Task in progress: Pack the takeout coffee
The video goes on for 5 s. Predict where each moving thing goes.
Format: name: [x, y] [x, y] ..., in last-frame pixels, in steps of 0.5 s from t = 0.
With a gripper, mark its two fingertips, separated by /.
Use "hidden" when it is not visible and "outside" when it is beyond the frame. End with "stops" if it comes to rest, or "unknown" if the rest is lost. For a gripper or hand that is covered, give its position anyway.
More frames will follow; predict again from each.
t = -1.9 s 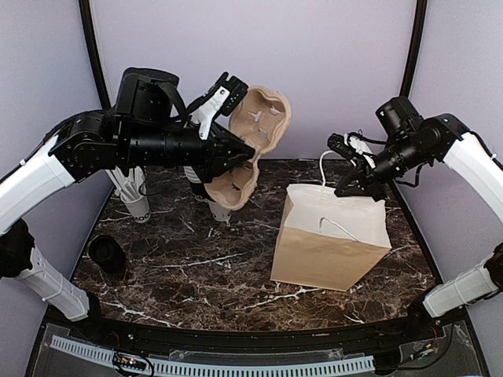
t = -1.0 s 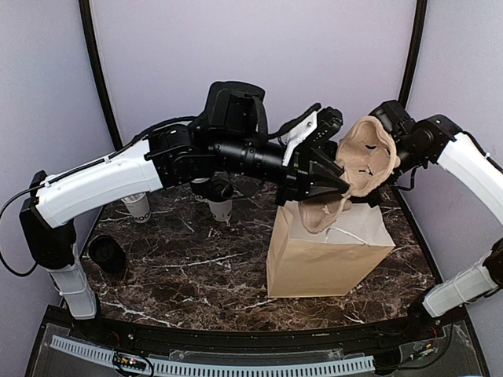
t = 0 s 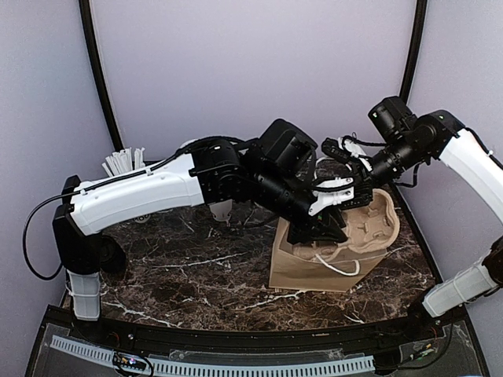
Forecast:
brown pulp cup carrier: [348, 229] [342, 236] [336, 243] [326, 244] [317, 241] [310, 239] [307, 238] hidden hidden hidden hidden
brown paper bag with white handles: [327, 247] [325, 247] [322, 247] [318, 246] [313, 243] [306, 237] [300, 237] [297, 242] [296, 243] [294, 245] [289, 241]
robot's left gripper: [345, 232]/[344, 241] [339, 238]/[338, 247] [334, 243]/[334, 251] [324, 240]/[324, 248] [314, 240]/[314, 248] [305, 244]/[305, 250] [296, 247]/[297, 252] [292, 261]/[294, 267] [291, 263]/[294, 273] [296, 246]/[302, 264] [305, 200]/[311, 220]
robot's right gripper: [333, 200]/[333, 200] [335, 204]/[335, 199] [350, 219]/[349, 199] [363, 221]/[363, 195] [364, 214]/[362, 188] [357, 204]/[354, 178] [357, 206]/[353, 180] [352, 219]/[344, 194] [343, 227]/[333, 201] [339, 229]/[329, 203] [338, 226]/[328, 200]

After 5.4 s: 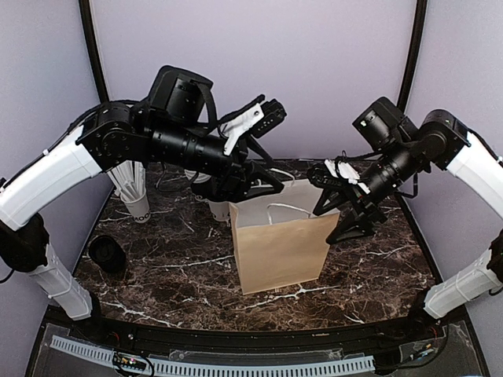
brown paper bag with white handles: [283, 236] [283, 236] [283, 237] [293, 220] [289, 200] [287, 205] [286, 213] [282, 225] [282, 225] [282, 225] [285, 218]
robot's left gripper: [272, 164]/[281, 187] [241, 167]/[257, 184] [269, 163]/[272, 168] [284, 120]/[285, 121] [283, 110]/[283, 110] [283, 114]/[284, 115] [269, 109]/[293, 133] [254, 139]/[275, 165] [249, 144]/[269, 173] [256, 139]/[272, 171] [277, 142]/[278, 143]
robot's right gripper: [328, 242]/[316, 214] [308, 238]/[301, 215] [300, 218]/[299, 218] [304, 146]/[304, 146] [301, 139]/[301, 138] [298, 144]/[298, 144] [300, 169]/[302, 134] [318, 176]/[319, 145] [312, 215]/[303, 182] [295, 210]/[291, 189] [291, 183]/[291, 183]

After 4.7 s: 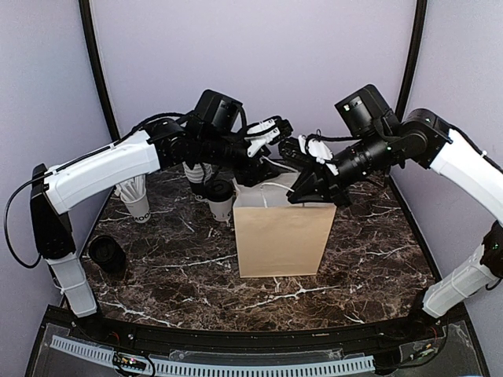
brown paper bag with white handles: [282, 225] [288, 211] [287, 173] [286, 183] [289, 186] [287, 191] [284, 197] [281, 203] stops
robot's left gripper: [269, 154]/[278, 174] [278, 119]/[278, 120] [275, 75]/[275, 76] [281, 89]/[281, 89] [282, 89]/[282, 90] [277, 85]/[290, 105] [271, 87]/[292, 118] [253, 122]/[271, 145] [243, 134]/[258, 150] [262, 150]/[267, 157] [270, 161]/[271, 162]
robot's right gripper: [290, 201]/[289, 197] [298, 140]/[298, 139] [305, 118]/[305, 117] [304, 118]/[304, 117] [304, 117]/[305, 117] [301, 131]/[303, 107] [310, 135]/[314, 106] [312, 172]/[315, 147] [319, 192]/[321, 167] [322, 190]/[325, 168] [343, 170]/[351, 152]

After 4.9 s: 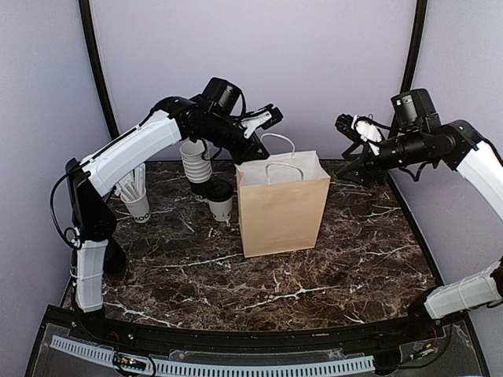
brown paper bag with white handles: [281, 204] [294, 222] [302, 244] [305, 250] [299, 224] [304, 221] [308, 222] stops
robot's left gripper: [268, 158]/[268, 158] [284, 197]/[284, 199] [298, 242]/[299, 243] [296, 235]/[296, 237] [284, 162]/[284, 163] [291, 181]/[291, 181] [266, 141]/[282, 156] [203, 162]/[230, 175] [207, 174]/[230, 181] [208, 179]/[229, 189] [213, 183]/[231, 193]
robot's right gripper: [339, 175]/[345, 156] [364, 158]/[376, 145] [358, 169]/[369, 157] [356, 172]/[367, 160] [358, 170]/[368, 158] [357, 174]/[367, 162] [357, 173]/[367, 162] [369, 183]/[385, 178] [367, 184]/[383, 180] [366, 187]/[381, 182] [365, 187]/[380, 183]

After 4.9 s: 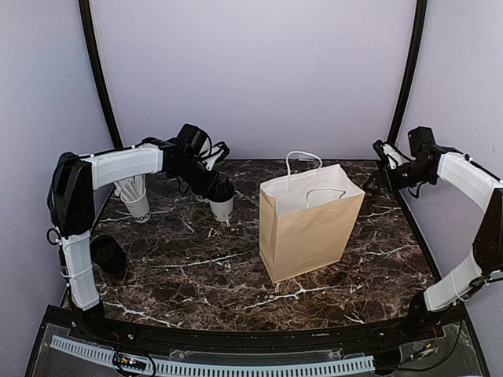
white coffee cup with black lid: [222, 200] [230, 208] [236, 213] [236, 213] [236, 213] [236, 213] [226, 227] [223, 268] [225, 277] stops
robot's left gripper: [211, 184]/[230, 193] [216, 186]/[231, 195] [210, 185]/[227, 193] [212, 189]/[231, 186] [219, 203]/[233, 199] [224, 203]/[233, 200] [211, 215]/[220, 213] [208, 256]/[217, 257] [200, 252]/[224, 257] [154, 207]/[185, 208] [148, 216]/[180, 218]
robot's right gripper: [365, 187]/[380, 183] [364, 186]/[379, 182] [364, 185]/[378, 182] [364, 184]/[377, 181] [364, 187]/[377, 184] [364, 187]/[377, 184] [349, 160]/[360, 148] [305, 150]/[307, 121] [252, 261]/[239, 216] [230, 284]/[224, 246] [228, 287]/[224, 251]

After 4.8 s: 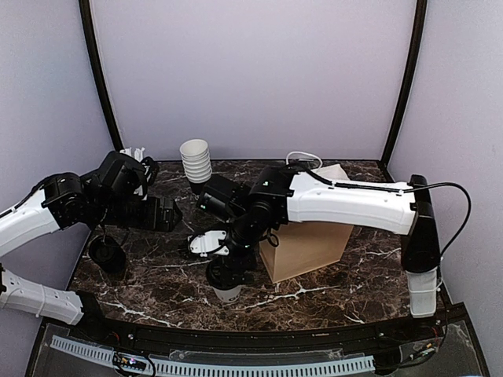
white coffee cup with black lid: [226, 280] [226, 280] [226, 280] [226, 281] [226, 281] [226, 281] [226, 281] [226, 279] [224, 258] [224, 170] [290, 97]
robot's left gripper: [149, 214]/[181, 216] [147, 217]/[179, 220] [148, 220]/[180, 222] [148, 220]/[180, 222] [149, 219]/[181, 221] [150, 222]/[181, 225] [151, 222]/[183, 225] [152, 222]/[183, 225] [153, 223]/[184, 227] [151, 183]/[185, 185] [228, 163]/[252, 171]
robot's right gripper: [227, 286]/[222, 250] [228, 285]/[225, 256] [228, 286]/[225, 260] [230, 291]/[226, 256] [225, 288]/[222, 253] [227, 291]/[224, 257] [227, 291]/[224, 257] [226, 290]/[223, 260] [227, 279]/[224, 248] [231, 181]/[238, 145] [289, 101]/[306, 73]

